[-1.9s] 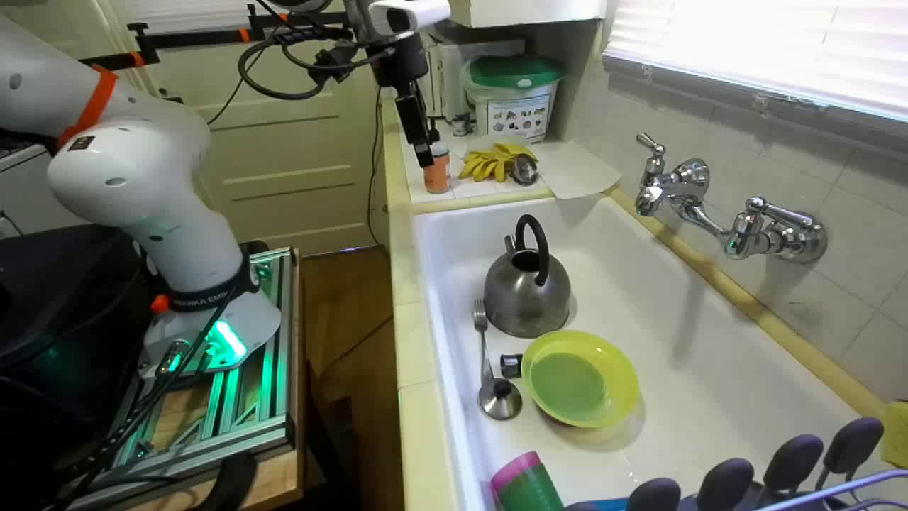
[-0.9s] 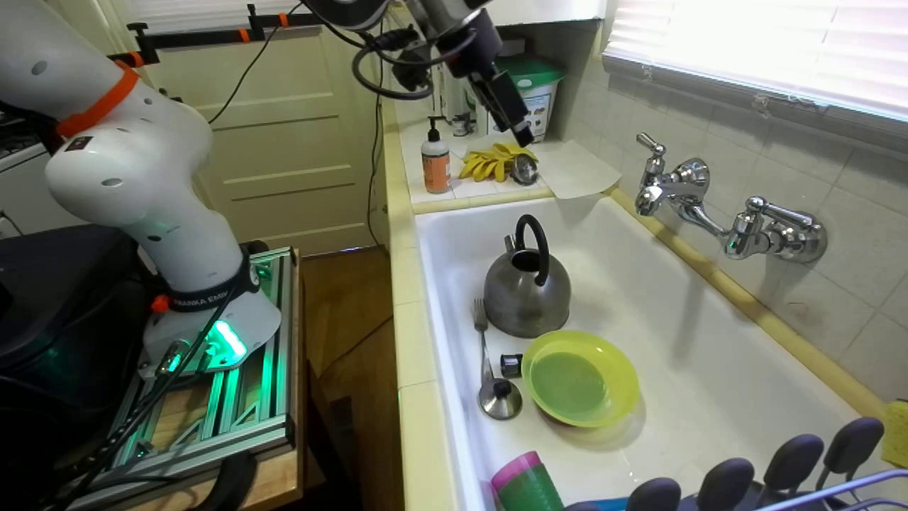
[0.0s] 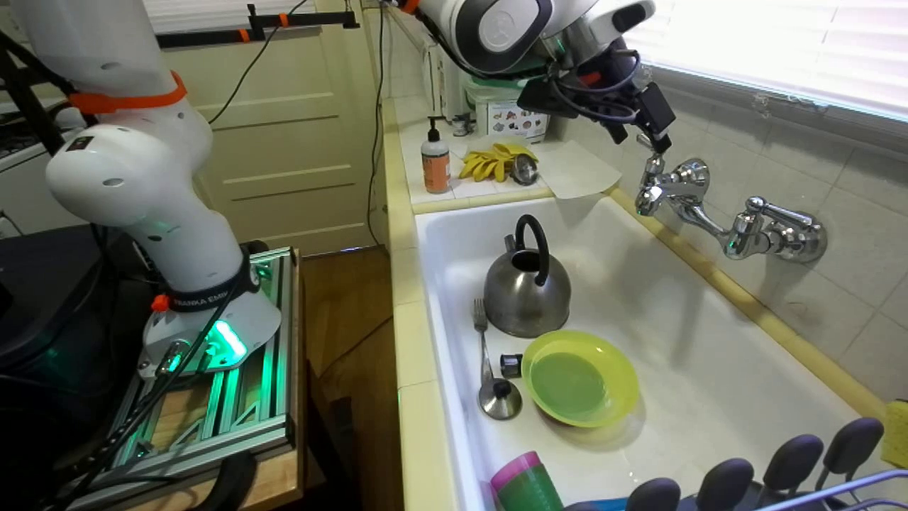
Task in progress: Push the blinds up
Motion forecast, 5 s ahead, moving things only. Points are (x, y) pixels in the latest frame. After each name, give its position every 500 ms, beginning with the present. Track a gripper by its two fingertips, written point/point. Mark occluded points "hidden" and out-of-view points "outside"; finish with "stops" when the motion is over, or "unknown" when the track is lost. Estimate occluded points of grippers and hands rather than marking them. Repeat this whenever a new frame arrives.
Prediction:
white window blinds: (772, 47) (772, 47) (772, 47) (772, 47) (773, 45) (775, 43) (782, 31) hidden hidden hidden hidden
gripper: (662, 149)/(622, 141) (697, 138)/(654, 132) (714, 150)/(692, 145) (733, 143)/(732, 143) (742, 129)/(742, 129) (734, 108)/(733, 108) (729, 81)/(728, 81) (754, 50)/(754, 50) (760, 4)/(759, 4) outside outside

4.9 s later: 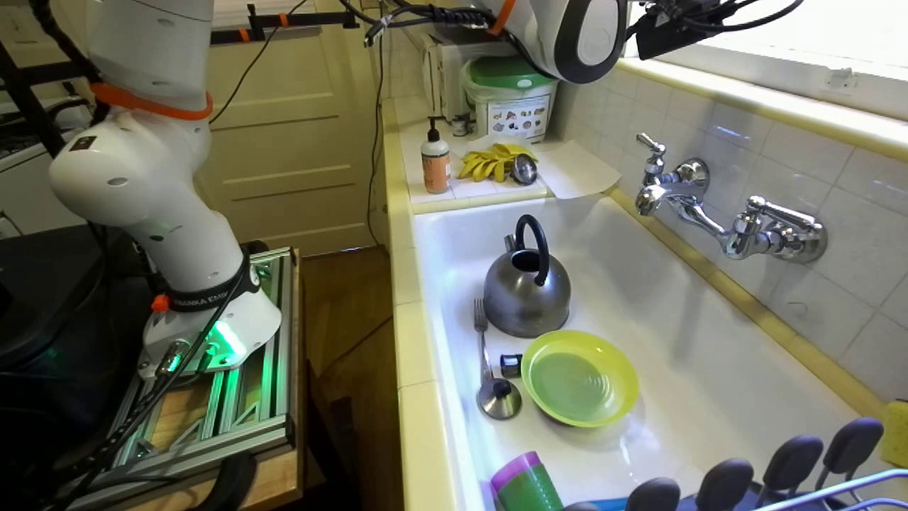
gripper: outside outside (834, 6)/(834, 7) (817, 2)/(817, 2) (819, 0)/(814, 2) outside outside outside outside outside outside

